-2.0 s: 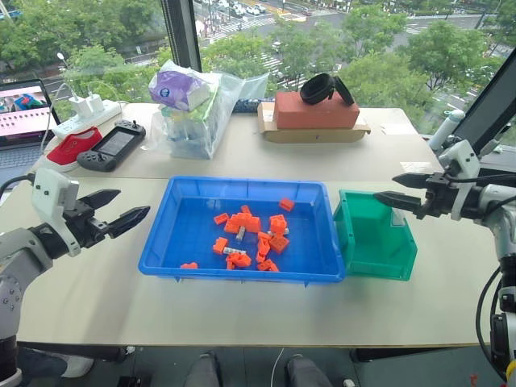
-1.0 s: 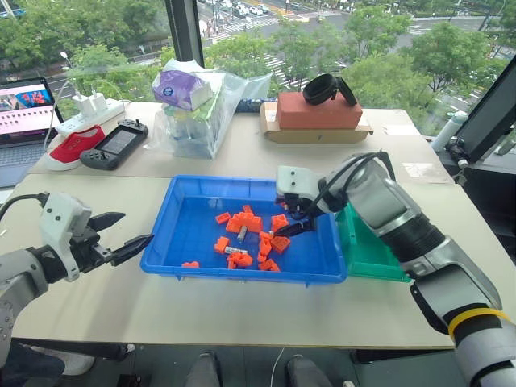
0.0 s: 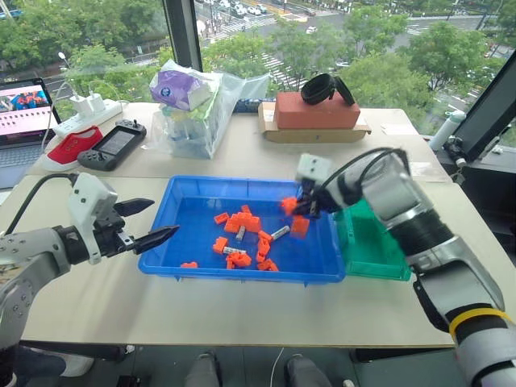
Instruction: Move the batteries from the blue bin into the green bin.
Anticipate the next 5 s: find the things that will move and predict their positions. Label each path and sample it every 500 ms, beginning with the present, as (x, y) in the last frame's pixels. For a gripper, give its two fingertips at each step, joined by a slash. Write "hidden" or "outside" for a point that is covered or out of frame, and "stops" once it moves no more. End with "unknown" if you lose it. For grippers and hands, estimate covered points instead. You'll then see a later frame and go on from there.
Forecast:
white battery: (281, 232) (281, 232) (281, 231) (282, 231) (283, 231) (293, 189) (377, 193) (367, 238) (369, 239) hidden (369, 239)
orange toy block: (290, 206) (304, 203) (308, 203) hidden hidden (309, 203) (309, 203) (309, 203) hidden hidden hidden
orange toy block: (300, 226) (309, 222) (310, 222) hidden hidden (310, 222) (310, 222) (310, 222) (310, 222) (310, 222) hidden
left gripper: (155, 202)/(180, 227) (163, 198)/(188, 223) (165, 196)/(189, 221) (170, 202)/(194, 228) (175, 216)/(197, 243) (177, 208)/(199, 235) (186, 204)/(206, 233) (177, 202)/(197, 231) (146, 210)/(169, 239) (139, 213)/(164, 241) (137, 208)/(163, 236)
right gripper: (295, 202)/(293, 213) (305, 195)/(299, 208) (297, 197)/(292, 223) (288, 218)/(283, 240) (283, 227)/(279, 235) (290, 187)/(289, 193) (377, 191)/(375, 198) (368, 175)/(359, 202) (267, 193)/(265, 225) (239, 217)/(239, 239) (234, 232)/(232, 251)

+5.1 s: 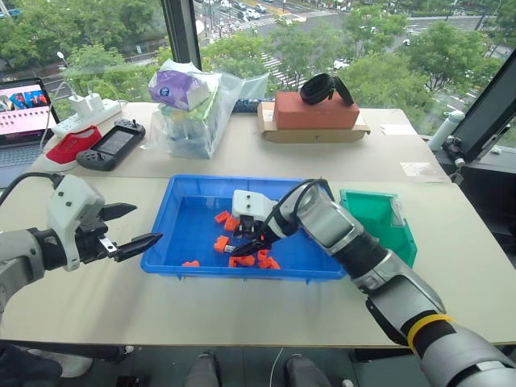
white battery: (235, 251) (235, 251) (245, 245) (317, 204) (376, 181) (378, 223) (375, 226) hidden hidden hidden (369, 223)
large orange block cluster: (244, 223) (244, 223) (244, 222) (246, 222) (248, 222) (248, 222) (248, 222) (248, 223) (245, 227) (267, 219) (289, 211)
orange toy block: (244, 260) (251, 259) (259, 260) (262, 261) (264, 262) (264, 262) (264, 262) (264, 262) (264, 262) (261, 262) (259, 262)
left gripper: (137, 207)/(163, 235) (138, 208)/(164, 235) (142, 208)/(167, 235) (168, 200)/(189, 228) (188, 192)/(207, 222) (187, 191)/(206, 220) (173, 201)/(193, 229) (160, 208)/(183, 236) (157, 213)/(181, 240) (158, 210)/(181, 237) (159, 208)/(182, 235)
right gripper: (233, 235)/(231, 254) (236, 240)/(233, 256) (250, 239)/(248, 250) (321, 204)/(319, 211) (381, 177)/(377, 187) (374, 186)/(362, 214) (287, 187)/(277, 216) (257, 211)/(249, 229) (253, 215)/(245, 230) (269, 199)/(259, 219) (285, 182)/(272, 208)

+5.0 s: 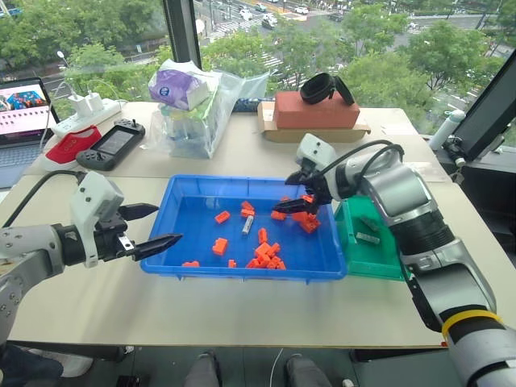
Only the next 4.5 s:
white battery: (248, 225) (247, 224) (247, 224) hidden hidden (264, 232) (261, 231) (255, 230) (286, 200) (381, 171)
small orange toy brick: (263, 235) (263, 235) (263, 235) (263, 235) (268, 241) hidden hidden hidden (277, 236) (277, 236)
left gripper: (159, 208)/(182, 235) (152, 213)/(176, 240) (149, 215)/(173, 242) (148, 215)/(173, 242) (148, 215)/(173, 242) (150, 215)/(174, 243) (152, 215)/(175, 243) (153, 215)/(176, 244) (157, 214)/(180, 241) (163, 210)/(186, 236)
right gripper: (285, 182)/(272, 208) (256, 202)/(247, 230) (246, 210)/(237, 236) (243, 217)/(237, 243) (251, 219)/(245, 242) (261, 223)/(256, 240) (264, 226)/(261, 238) (264, 227)/(261, 234) (295, 201)/(291, 208) (388, 174)/(385, 180)

